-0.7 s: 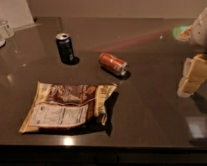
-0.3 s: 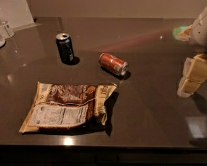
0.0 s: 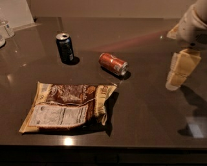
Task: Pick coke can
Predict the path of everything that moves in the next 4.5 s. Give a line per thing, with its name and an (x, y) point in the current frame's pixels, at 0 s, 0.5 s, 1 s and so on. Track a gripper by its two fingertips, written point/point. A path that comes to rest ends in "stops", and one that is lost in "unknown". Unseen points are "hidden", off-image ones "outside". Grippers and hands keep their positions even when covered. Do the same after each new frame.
red coke can: (114, 64) (114, 64) (114, 64) (114, 64) (114, 64) (114, 64) (113, 64) (112, 61) (110, 50) (109, 43)
robot gripper: (171, 88)/(169, 36) (149, 78)/(153, 35) (133, 74)/(142, 38) (118, 73)/(133, 44) (103, 73)/(125, 49) (103, 75)/(124, 54) (105, 73)/(120, 58) (107, 67)/(117, 57) (107, 57)/(117, 47) (106, 51)/(116, 40)

